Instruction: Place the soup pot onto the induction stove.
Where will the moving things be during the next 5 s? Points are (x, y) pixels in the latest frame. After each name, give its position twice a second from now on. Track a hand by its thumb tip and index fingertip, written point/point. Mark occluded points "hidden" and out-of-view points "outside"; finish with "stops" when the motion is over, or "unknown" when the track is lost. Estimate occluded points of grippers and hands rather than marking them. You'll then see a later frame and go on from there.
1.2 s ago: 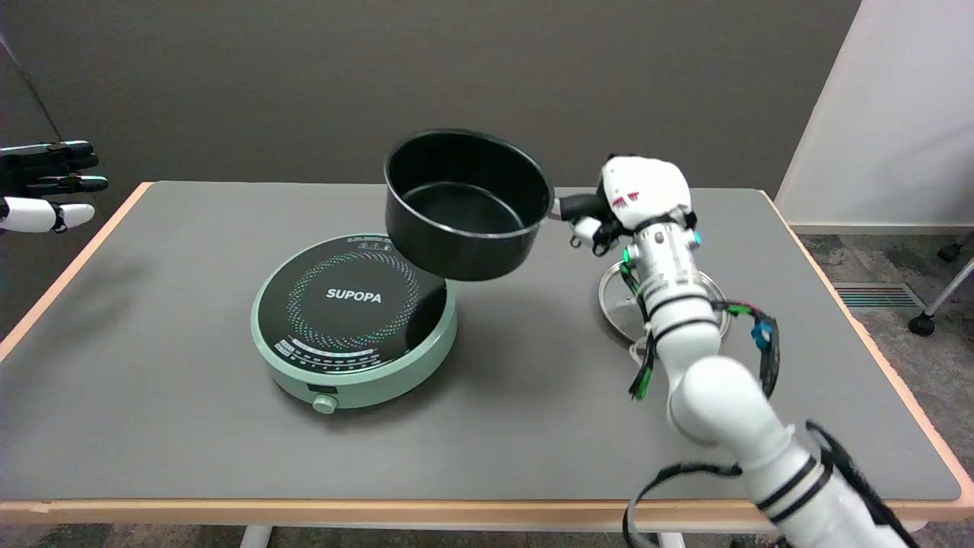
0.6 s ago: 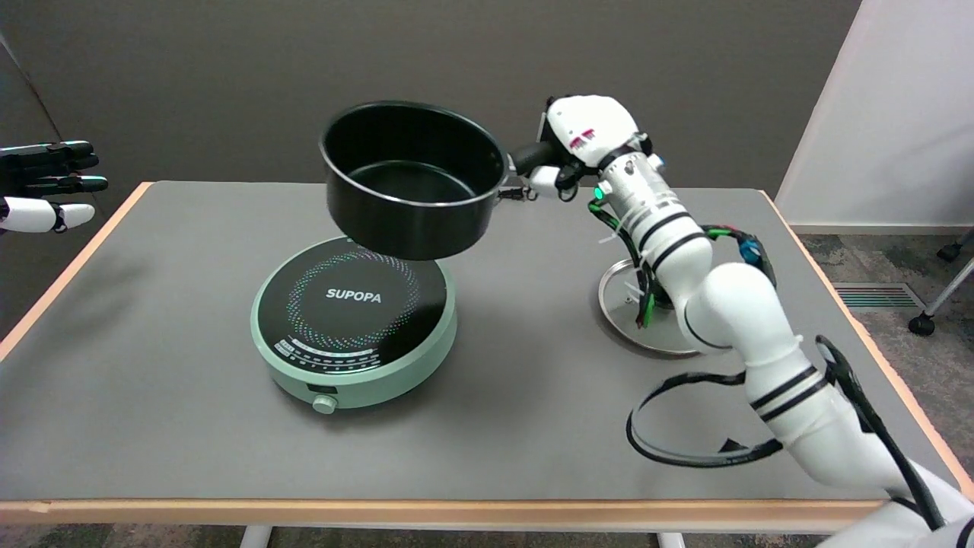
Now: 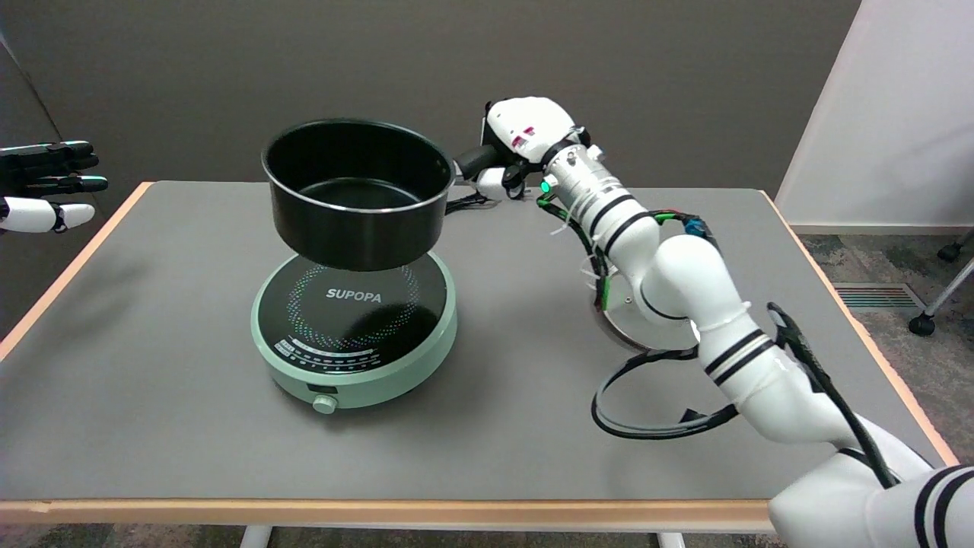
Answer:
black soup pot with handle: (365, 193) (344, 198) (324, 203) (308, 208) (327, 224) (333, 242) (335, 260) (336, 277) stops
right robot hand: (485, 178)/(495, 167) (463, 189)/(475, 181) (440, 200)/(456, 194) (429, 209)/(445, 202) (444, 230)/(459, 222) (447, 246)/(461, 238) (447, 260)/(460, 252) (447, 274)/(458, 266) (447, 277)/(457, 268) (445, 279)/(455, 269) (442, 290)/(452, 261)

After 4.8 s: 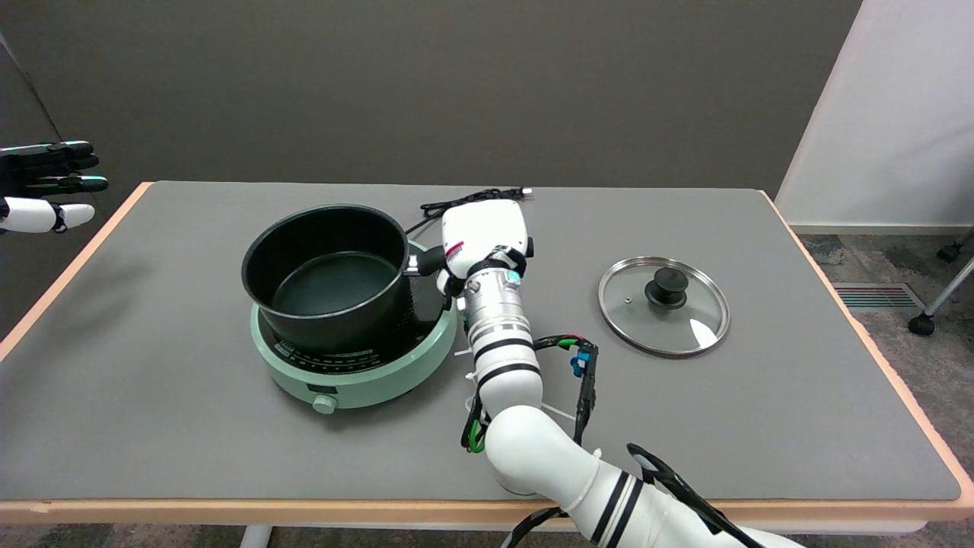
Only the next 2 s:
right robot hand: (443, 279)/(453, 268) (441, 306)/(450, 250) (454, 314)/(452, 177) (460, 295)/(454, 133) (473, 268)/(470, 68)

